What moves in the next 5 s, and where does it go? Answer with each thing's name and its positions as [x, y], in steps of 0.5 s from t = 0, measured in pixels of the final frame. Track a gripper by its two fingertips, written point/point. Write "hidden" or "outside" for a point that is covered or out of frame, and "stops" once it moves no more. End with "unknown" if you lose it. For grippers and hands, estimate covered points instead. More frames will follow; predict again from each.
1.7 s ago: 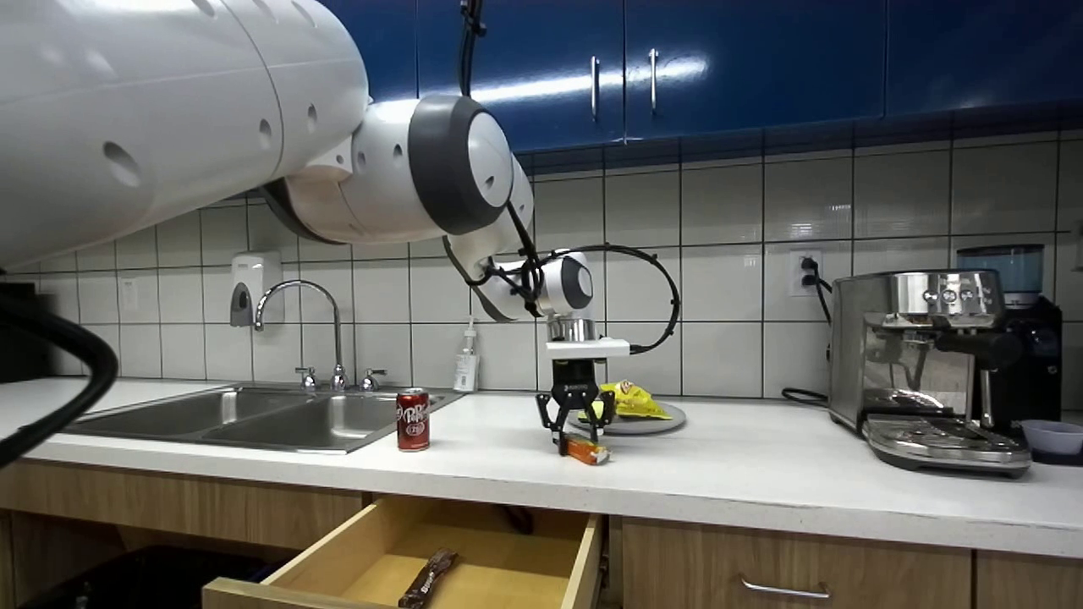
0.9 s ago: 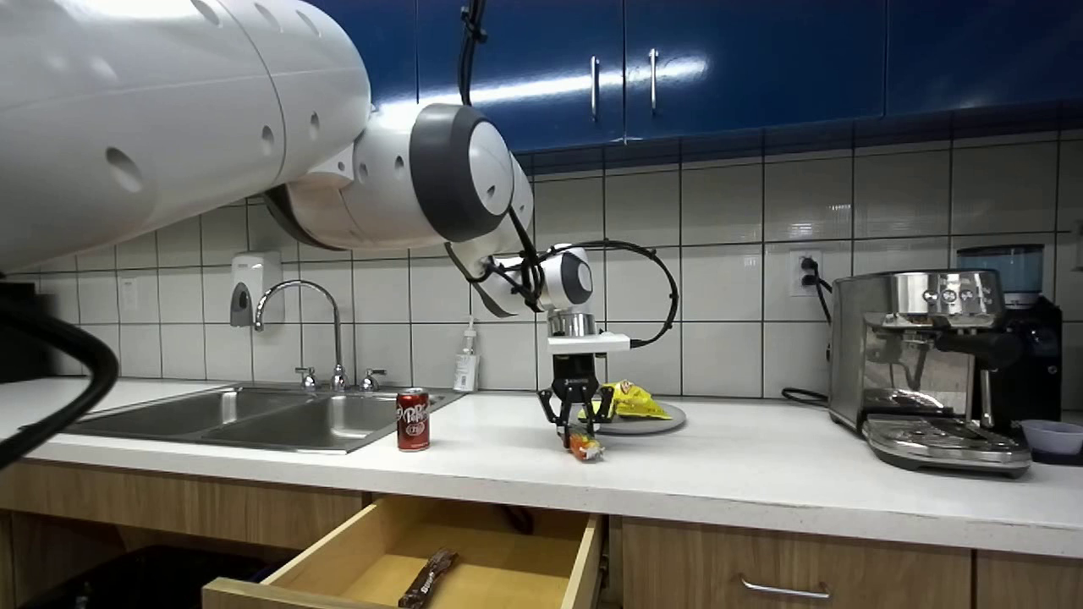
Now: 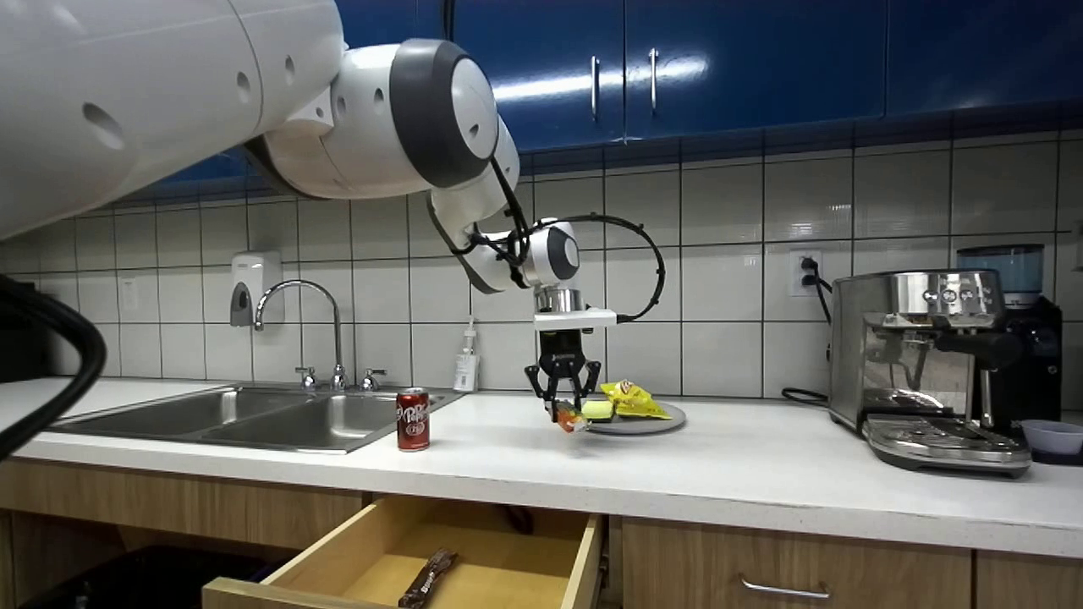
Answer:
orange snack packet: [572, 421] [550, 410] [525, 435] [506, 464] [489, 493] [482, 510] [478, 527] [480, 539] [482, 550] [482, 559] [484, 569]
gripper: [578, 421]/[557, 423] [559, 411]/[537, 413] [533, 437]/[507, 439] [515, 467]/[486, 471] [504, 495]/[474, 501] [497, 512]/[465, 518] [495, 528]/[463, 534] [498, 542]/[467, 548] [501, 550]/[470, 556] [502, 560]/[473, 566] [505, 571]/[476, 576]

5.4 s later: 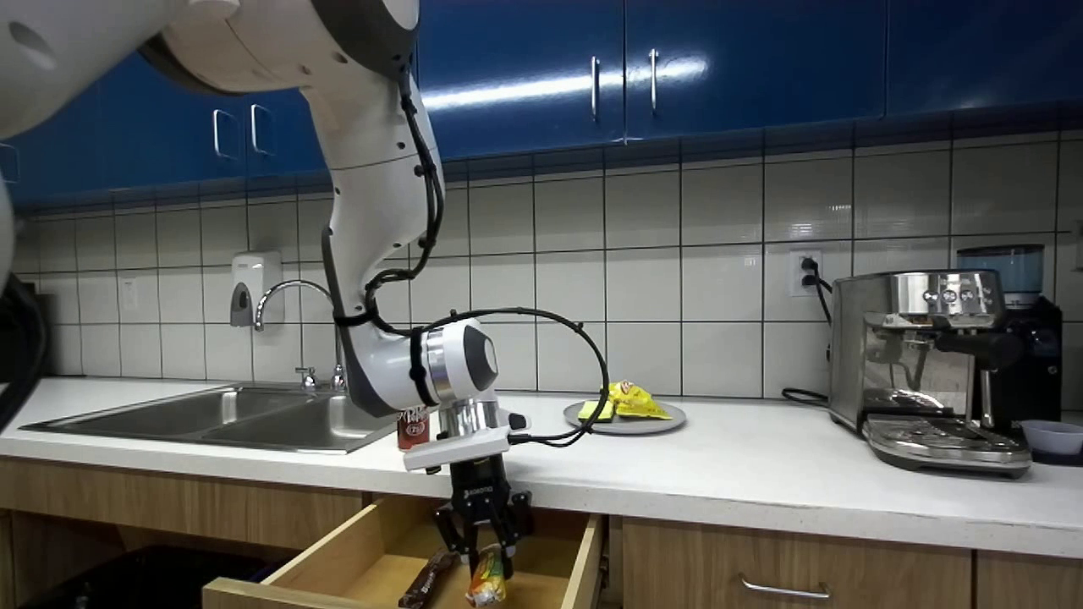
gripper: [507, 578]/[479, 583] [523, 565]/[466, 575] [523, 552]/[464, 561] [514, 545]/[454, 552] [499, 546]/[435, 553] [486, 553]/[418, 559] [470, 561]/[396, 566] [451, 580]/[372, 584] [432, 606]/[348, 607] outside outside

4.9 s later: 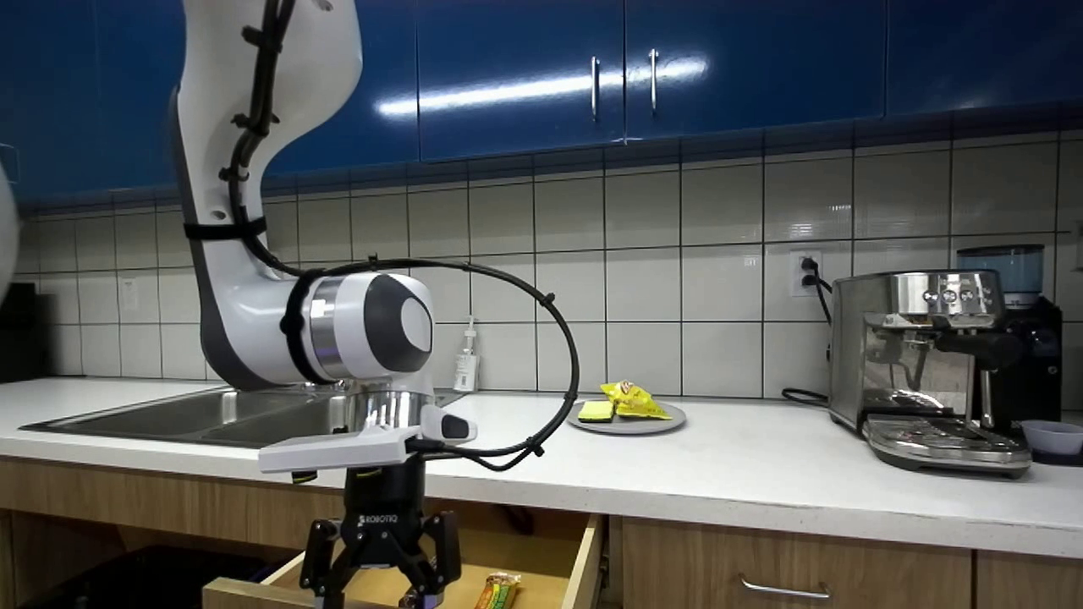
orange snack packet: [498, 594] [499, 592] [504, 583] [510, 574] [516, 564] [520, 559] stops
wooden drawer: [430, 567] [431, 567] [437, 565] [444, 565] [450, 564] [454, 563] stops
gripper: outside outside outside outside outside/[379, 607] [454, 597]/[395, 591] [459, 589]/[401, 584] [456, 583]/[397, 576] [448, 578]/[386, 571] [456, 575]/[393, 570] [464, 574]/[400, 572]

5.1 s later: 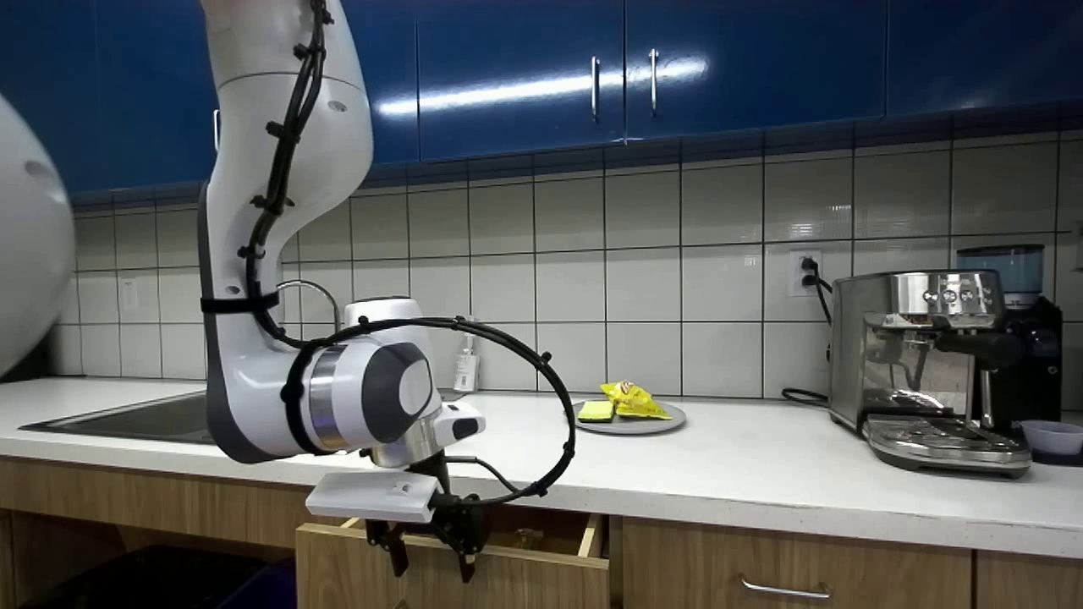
wooden drawer: [459, 562] [460, 562] [463, 561] [467, 560] [473, 559] [478, 557] [484, 553] stops
gripper: [466, 575]/[402, 573] [466, 582]/[403, 580] [471, 575]/[410, 574] [478, 567]/[418, 566] [485, 557]/[427, 557] [492, 546]/[437, 547] [498, 539]/[445, 540] [500, 542]/[448, 543] [500, 544]/[448, 546] [499, 531]/[447, 533] [480, 514]/[425, 514]

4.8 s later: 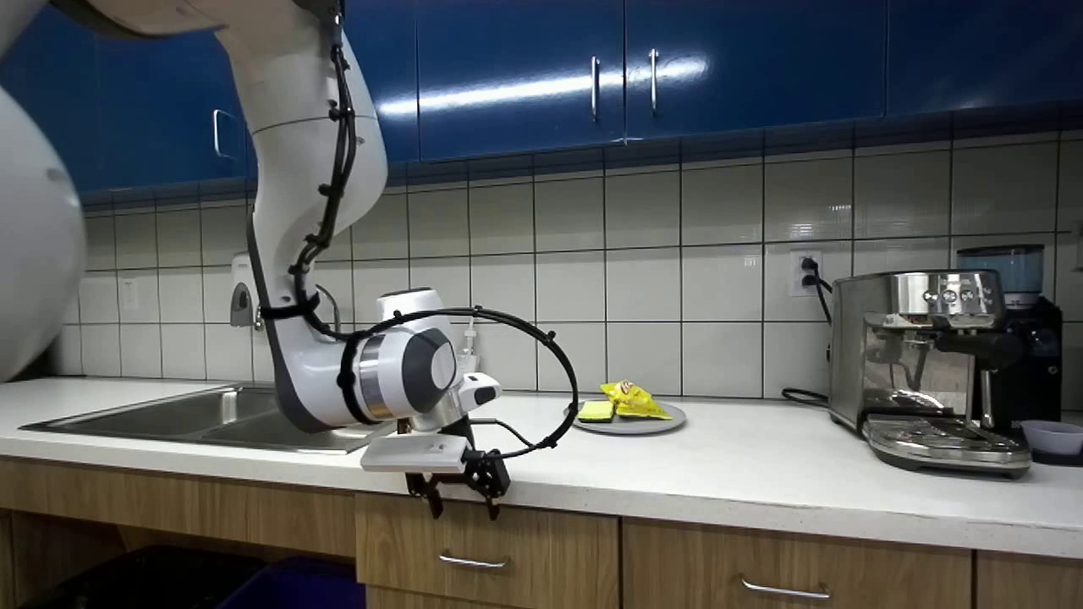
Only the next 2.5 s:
gripper: [492, 514]/[439, 516] [465, 516]/[406, 516] [467, 498]/[406, 501] [469, 475]/[411, 476] [462, 455]/[409, 454] [460, 449]/[408, 448]

